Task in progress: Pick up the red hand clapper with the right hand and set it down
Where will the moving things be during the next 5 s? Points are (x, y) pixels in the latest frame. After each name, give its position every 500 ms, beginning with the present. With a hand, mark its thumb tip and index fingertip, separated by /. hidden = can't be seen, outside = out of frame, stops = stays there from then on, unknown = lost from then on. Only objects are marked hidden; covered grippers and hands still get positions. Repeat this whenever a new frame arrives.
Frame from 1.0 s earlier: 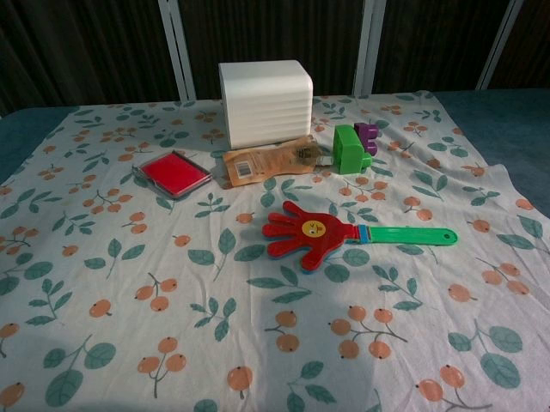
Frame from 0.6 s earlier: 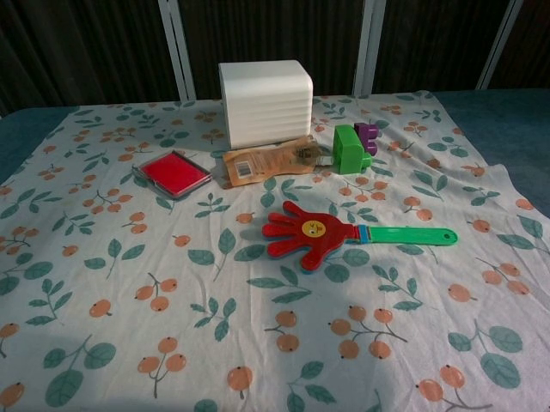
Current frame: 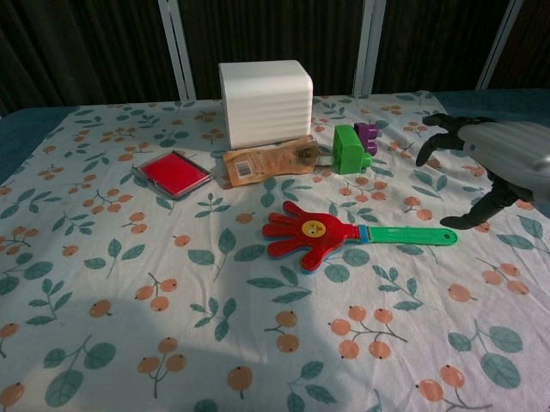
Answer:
red hand clapper with green handle: (352, 235) (352, 235) (352, 235) (352, 235) (350, 230) (340, 213) (327, 187) (332, 115) (347, 95) (351, 121) (452, 32)
five-fingered robot hand: (442, 221)/(418, 164) (395, 240)/(382, 209) (388, 245)/(378, 220) (386, 245)/(378, 225) (384, 237)/(376, 219) (376, 214)/(369, 197) (368, 192)/(360, 174) (381, 144)/(371, 122) (396, 135)/(385, 112) (392, 144)/(386, 123) (467, 59)/(471, 38)

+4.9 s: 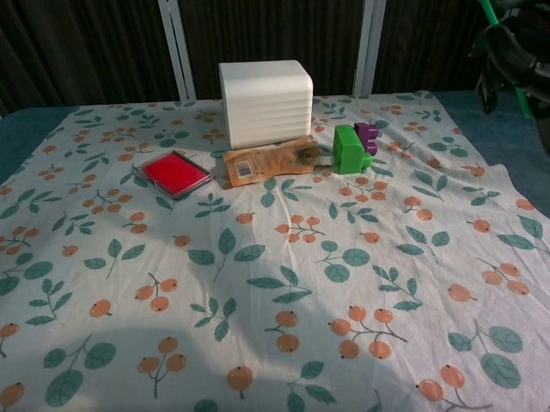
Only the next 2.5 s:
red hand clapper with green handle: (483, 2) (327, 153) (326, 214) (337, 232) stops
five-fingered robot hand: (491, 31)/(498, 9) (373, 173)/(363, 154) (364, 215)/(355, 198) (397, 228)/(379, 185) (473, 221)/(437, 137) outside

